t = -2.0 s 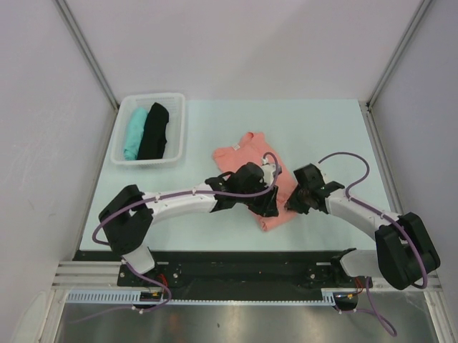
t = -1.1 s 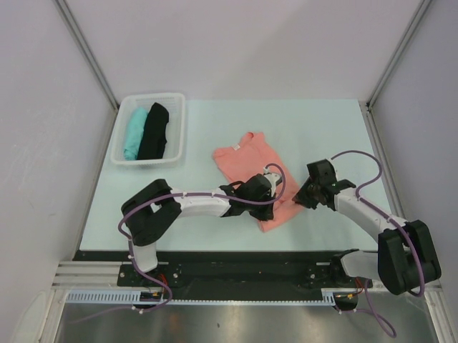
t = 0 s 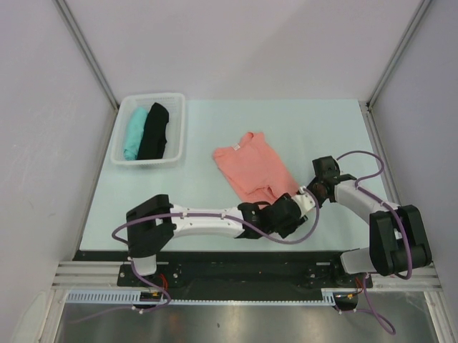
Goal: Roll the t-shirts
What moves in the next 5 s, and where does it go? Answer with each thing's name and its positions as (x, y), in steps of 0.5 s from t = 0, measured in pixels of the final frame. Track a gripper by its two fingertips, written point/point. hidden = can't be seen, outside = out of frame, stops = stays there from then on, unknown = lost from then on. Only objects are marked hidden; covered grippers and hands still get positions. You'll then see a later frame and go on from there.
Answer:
robot's left gripper: (282, 212)/(291, 224) (282, 214)/(289, 228) (284, 219)/(285, 221) (282, 220)/(282, 220) (280, 221)/(280, 221) (277, 219)/(278, 219) (272, 215)/(278, 218) (260, 215)/(270, 221) (260, 217)/(270, 226) (263, 221)/(263, 221) (264, 222)/(264, 222)
robot's right gripper: (302, 200)/(303, 202) (302, 200)/(303, 202) (301, 199)/(305, 203) (302, 191)/(313, 200) (294, 207)/(307, 216) (295, 205)/(298, 208) (294, 203)/(296, 204) (292, 200)/(293, 201) (291, 199)/(292, 200) (286, 192)/(298, 204) (287, 189)/(292, 193)

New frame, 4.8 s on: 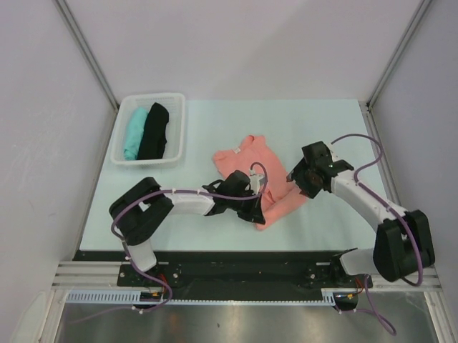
salmon pink t-shirt: (260, 179) (258, 179) (257, 178) (256, 177) (255, 177) (256, 179) (266, 189) stops
robot's left gripper: (264, 223)/(264, 223) (264, 222)/(264, 222) (261, 222)/(265, 222) (249, 203)/(260, 208) (258, 209)/(269, 222) (260, 211)/(262, 214) (278, 231)/(278, 231) (278, 232)/(278, 232) (276, 229)/(276, 229) (266, 220)/(275, 226) (263, 204)/(274, 213)
robot's right gripper: (289, 182)/(300, 192) (285, 204)/(286, 205) (281, 204)/(281, 205) (278, 197)/(278, 197) (275, 195)/(275, 196) (273, 193)/(278, 196) (297, 193)/(308, 201) (307, 217)/(315, 223) (299, 212)/(308, 219) (293, 204)/(303, 212) (285, 197)/(296, 203)

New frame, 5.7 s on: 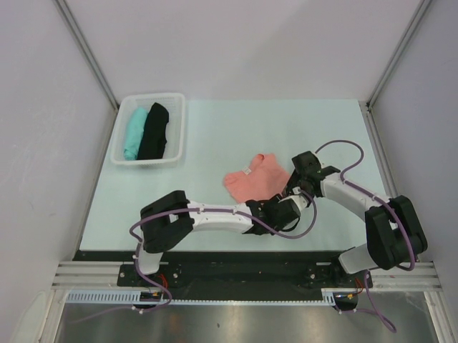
salmon pink t-shirt: (265, 191) (268, 196) (274, 204) (273, 205) (270, 203) (268, 201) (269, 201) (271, 202) (276, 209) (270, 207) (267, 205)
robot's left gripper: (267, 211)/(275, 221) (272, 218)/(272, 218) (280, 229)/(280, 229) (275, 224)/(275, 224) (265, 218)/(272, 220) (256, 203)/(267, 208) (269, 210)/(280, 219) (271, 219)/(271, 219) (280, 227)/(280, 227) (271, 221)/(271, 221) (266, 218)/(266, 218)
robot's right gripper: (285, 197)/(296, 203) (298, 189)/(310, 198) (304, 209)/(316, 218) (297, 208)/(309, 216) (290, 199)/(301, 207) (286, 194)/(295, 199) (285, 194)/(293, 199) (285, 192)/(297, 199) (304, 197)/(317, 206) (293, 205)/(307, 213) (287, 196)/(299, 204)

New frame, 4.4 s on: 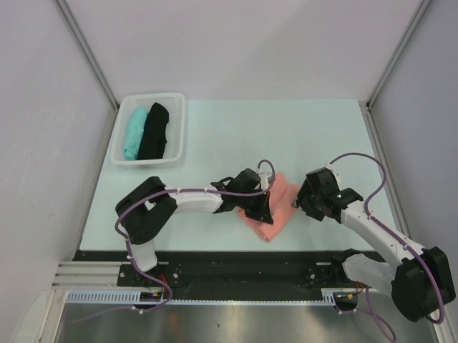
robot's left gripper: (271, 221)/(271, 221) (266, 218)/(266, 218) (262, 216)/(262, 216) (249, 207)/(257, 210) (261, 205)/(271, 212) (268, 210)/(270, 211) (276, 216)/(276, 216) (275, 218)/(275, 218) (264, 211)/(264, 211) (256, 206)/(261, 207) (251, 201)/(265, 206)
robot's right gripper: (293, 205)/(307, 213) (287, 196)/(299, 204) (283, 189)/(293, 195) (279, 188)/(288, 193) (275, 188)/(284, 192) (276, 188)/(285, 192) (285, 179)/(299, 188) (299, 194)/(311, 202) (285, 199)/(298, 206) (278, 196)/(291, 202) (276, 195)/(289, 201)

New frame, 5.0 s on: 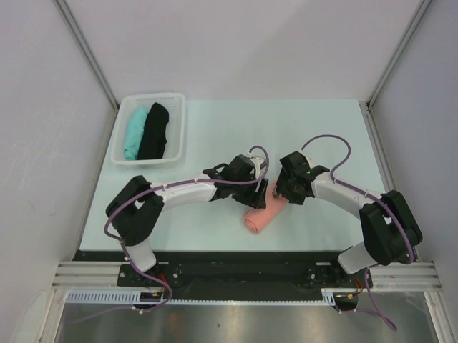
salmon pink t-shirt: (268, 207) (268, 207) (268, 207) (268, 207) (263, 184) (234, 134) (188, 105) (172, 117) (172, 126) (172, 129) (171, 130)
robot's left gripper: (251, 201)/(265, 206) (247, 203)/(263, 209) (246, 210)/(262, 216) (259, 217)/(259, 217) (254, 201)/(255, 201) (231, 139)/(232, 139) (179, 119)/(180, 119) (168, 130)/(169, 130) (170, 141)/(171, 140) (168, 143)/(170, 143) (160, 140)/(168, 137)
robot's right gripper: (276, 195)/(289, 200) (276, 195)/(289, 200) (276, 195)/(289, 201) (276, 196)/(289, 201) (287, 178)/(301, 184) (292, 176)/(306, 182) (288, 181)/(302, 186) (284, 182)/(298, 186) (282, 182)/(296, 187) stops

